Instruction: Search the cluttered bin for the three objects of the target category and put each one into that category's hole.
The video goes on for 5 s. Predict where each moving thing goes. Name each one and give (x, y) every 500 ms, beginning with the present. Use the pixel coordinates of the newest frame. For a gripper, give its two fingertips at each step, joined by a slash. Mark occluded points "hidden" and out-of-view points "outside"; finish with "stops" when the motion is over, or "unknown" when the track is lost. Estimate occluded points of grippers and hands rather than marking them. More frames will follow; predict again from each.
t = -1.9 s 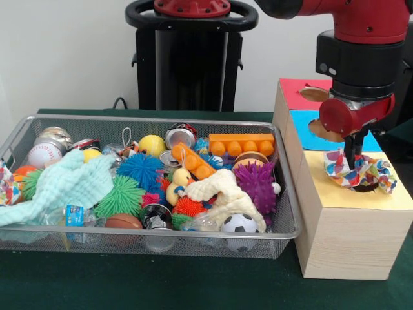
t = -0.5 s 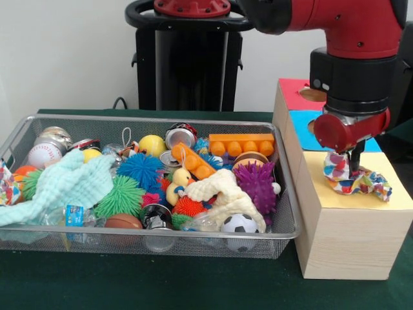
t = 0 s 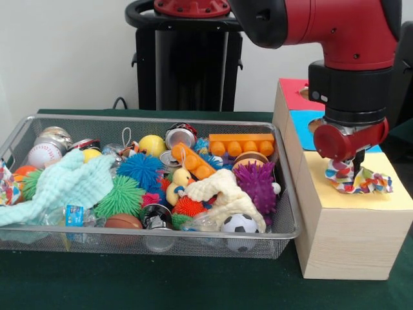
gripper: (346, 195)/(346, 195) (346, 202)/(346, 202) (344, 208)/(344, 208) (344, 208)/(336, 213) (344, 208)/(336, 212) (344, 207)/(335, 212) (342, 204)/(333, 209) (345, 188)/(335, 193) (345, 163)/(334, 167) (313, 143)/(295, 148) (309, 135)/(290, 139)

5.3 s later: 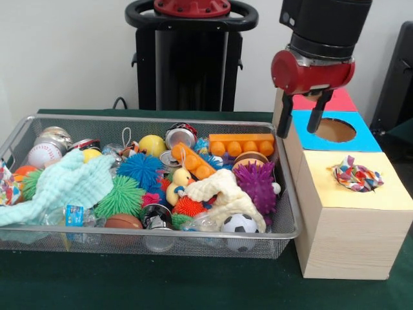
gripper: (304, 132)/(283, 137) (275, 127)/(264, 129) (277, 126)/(277, 126) (295, 129)/(295, 129) (311, 129)/(311, 129) (344, 130)/(344, 130) (362, 135)/(362, 135) (361, 137)/(361, 137) (355, 143)/(355, 143) (349, 150)/(349, 150) (352, 156)/(352, 156)

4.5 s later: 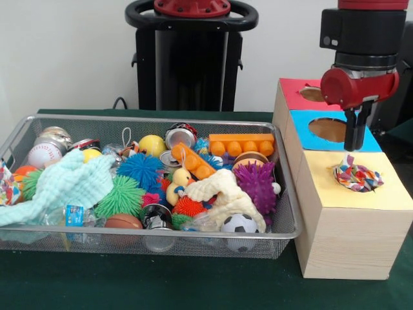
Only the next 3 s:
gripper: (349, 149)/(349, 149) (349, 154)/(349, 154) (358, 160)/(358, 160) (359, 161)/(359, 161) (350, 166)/(350, 166) (348, 180)/(348, 180) (344, 186)/(344, 186)

